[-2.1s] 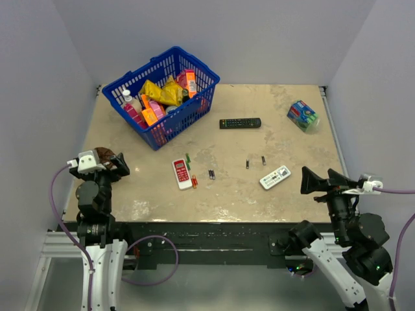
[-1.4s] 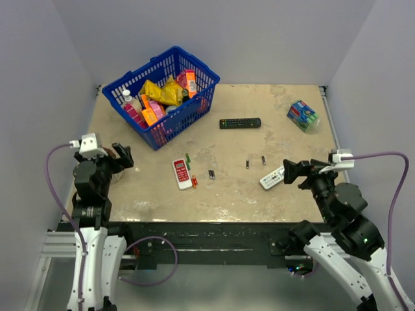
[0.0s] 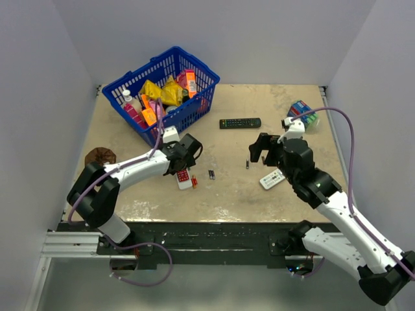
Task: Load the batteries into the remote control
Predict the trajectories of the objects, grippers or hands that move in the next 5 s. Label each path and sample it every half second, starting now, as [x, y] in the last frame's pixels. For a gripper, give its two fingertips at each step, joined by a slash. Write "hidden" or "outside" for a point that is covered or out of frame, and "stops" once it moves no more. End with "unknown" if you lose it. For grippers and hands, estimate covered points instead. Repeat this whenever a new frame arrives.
red and white remote control: [182, 174] [182, 174] [180, 174] [177, 174] [173, 175] [171, 178] [180, 154] [197, 144] [206, 140] [209, 138] [209, 135]
robot's left gripper: [169, 168]/[186, 161] [171, 175]/[187, 169] [172, 179]/[188, 174] [168, 180]/[183, 174] [163, 178]/[178, 172] [164, 178]/[176, 174] [175, 152]/[185, 151] [196, 141]/[202, 146] [207, 136]/[210, 143] [211, 136]/[213, 145] [201, 125]/[211, 138]
robot's right gripper: [250, 146]/[273, 147] [248, 147]/[271, 145] [247, 148]/[270, 147] [247, 147]/[269, 147] [247, 148]/[269, 147] [243, 148]/[265, 147] [225, 152]/[242, 144] [209, 163]/[216, 149] [204, 163]/[206, 149] [204, 165]/[203, 156] [204, 162]/[206, 152]

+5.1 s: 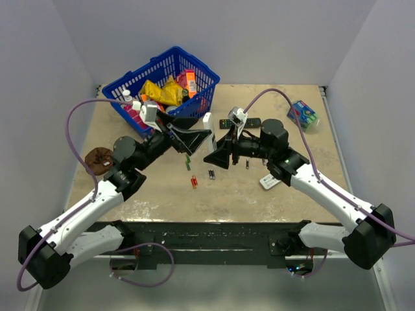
red and white remote control: [209, 135] [205, 139] [203, 141] [200, 144] [194, 150] [191, 151] [194, 146] [196, 145] [196, 142] [195, 139] [197, 139]
white battery cover: [214, 148] [208, 151] hidden hidden hidden [200, 162] [205, 158] [207, 157] [207, 153] [207, 149] [208, 149]
robot's left gripper: [198, 119]/[210, 130] [198, 126]/[213, 127] [199, 130]/[209, 130] [202, 135]/[206, 135] [191, 140]/[194, 140] [187, 139]/[189, 139] [193, 137]/[195, 137] [195, 135]/[197, 134] [194, 132]/[196, 132] [192, 129]/[194, 128] [195, 129]/[196, 129]
robot's right gripper: [204, 158]/[209, 149] [203, 160]/[212, 151] [204, 160]/[214, 152] [200, 164]/[211, 156] [200, 167]/[215, 160] [212, 151]/[223, 154] [207, 152]/[214, 156] [206, 153]/[213, 157] [209, 153]/[211, 154] stops

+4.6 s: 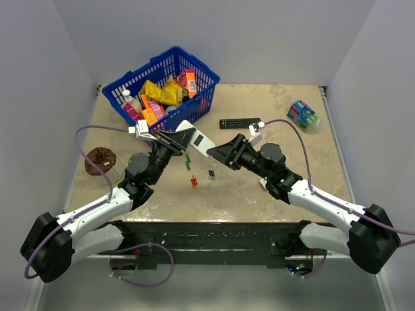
red and white remote control: [196, 139] [197, 139] [198, 139] [199, 139] [190, 132] [196, 134] [201, 136] [203, 137] [203, 136] [201, 135] [199, 134]
white battery cover: [207, 149] [209, 149] [210, 149] [211, 149] [202, 141] [204, 145] [206, 149] [207, 150] [208, 149] [206, 147] [205, 146]
robot's left gripper: [192, 128]/[194, 128] [195, 129]/[197, 129] [194, 128]/[196, 127] [195, 128]/[196, 127] [184, 122]/[185, 121] [192, 117]/[194, 115] [199, 126]/[201, 125] [203, 127]/[205, 126] [203, 127]/[205, 126] [200, 126]/[203, 124] [197, 125]/[199, 124]
robot's right gripper: [207, 151]/[213, 155] [208, 149]/[211, 152] [208, 148]/[210, 150] [213, 150]/[214, 151] [213, 153]/[219, 154] [216, 160]/[227, 133] [210, 160]/[210, 142] [208, 158]/[207, 148] [209, 157]/[209, 147] [207, 156]/[206, 147] [205, 153]/[205, 151]

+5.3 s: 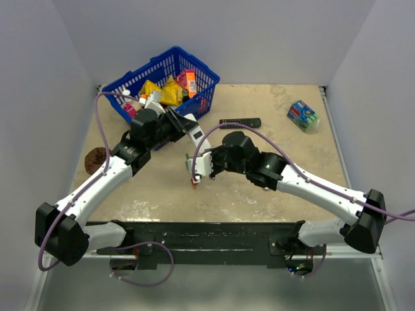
red and white remote control: [197, 133] [199, 135] [199, 135] [198, 135] [198, 135] [199, 135] [200, 135] [200, 135] [200, 135] [198, 135] [194, 124]
white battery cover: [204, 146] [206, 146] [206, 146] [206, 146] [206, 146] [206, 146] [208, 146] [208, 147] [207, 147] [206, 146] [204, 135]
robot's left gripper: [195, 125]/[198, 123] [198, 126]/[200, 125] [197, 126]/[199, 124] [197, 127]/[199, 125] [197, 127]/[198, 125] [197, 127]/[199, 125] [198, 126]/[200, 124] [198, 126]/[200, 124] [198, 127]/[199, 125] [196, 127]/[198, 124] [189, 118]/[191, 116]
robot's right gripper: [205, 153]/[205, 151] [206, 161]/[205, 145] [204, 155]/[205, 141] [205, 154]/[206, 142] [205, 154]/[205, 143] [205, 155]/[205, 144] [199, 157]/[199, 144] [203, 157]/[204, 144] [203, 156]/[204, 146] [203, 155]/[203, 147] [205, 159]/[205, 158]

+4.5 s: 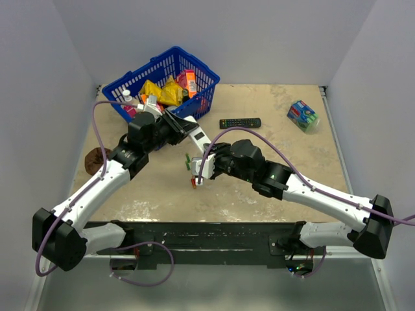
red and white remote control: [198, 135] [194, 123] [187, 123] [181, 130] [180, 130] [179, 129] [177, 128] [177, 127] [176, 134] [175, 149] [173, 166]
white battery cover: [206, 146] [204, 135] [198, 135] [192, 141] [191, 141] [191, 140] [190, 139] [193, 167] [201, 210] [206, 225] [207, 227]
robot's left gripper: [196, 127]/[198, 124] [190, 116]/[191, 114] [182, 116]/[184, 114] [176, 117]/[177, 117] [177, 119]/[178, 119] [177, 120]/[178, 120] [174, 117]/[176, 117] [173, 116]/[174, 116] [176, 121]/[178, 120] [170, 142]/[173, 142] [167, 156]/[170, 155]
robot's right gripper: [203, 155]/[203, 147] [206, 161]/[206, 160] [205, 161]/[216, 145] [195, 146]/[211, 149] [192, 138]/[202, 144] [191, 139]/[197, 143] [192, 139]/[195, 141] [202, 148]/[202, 148] [211, 149]/[216, 151] [220, 177]/[235, 176] [212, 207]/[224, 199]

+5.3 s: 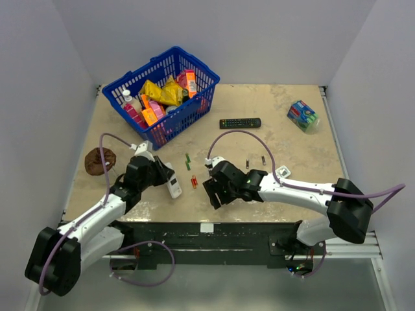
red and white remote control: [172, 180] [172, 177] [171, 174] [164, 161] [164, 161] [167, 162] [166, 161] [163, 158] [167, 157] [167, 158] [165, 159]
white battery cover: [207, 227] [207, 227] [207, 227] [207, 227] [207, 227] [208, 228] [206, 227] hidden [241, 169] stops
robot's left gripper: [170, 172]/[173, 171] [175, 178]/[178, 177] [168, 165]/[171, 164] [160, 153]/[163, 152] [161, 153]/[164, 152] [164, 154]/[167, 153] [163, 152]/[166, 152] [159, 149]/[162, 148] [168, 148]/[171, 148] [163, 148]/[165, 147] [162, 151]/[164, 151]
robot's right gripper: [212, 203]/[226, 194] [209, 201]/[224, 193] [203, 214]/[223, 206] [198, 230]/[219, 224] [198, 229]/[217, 226] [203, 229]/[214, 228] [201, 225]/[212, 224] [227, 180]/[238, 181] [232, 170]/[248, 168] [224, 160]/[243, 156] [199, 178]/[208, 173]

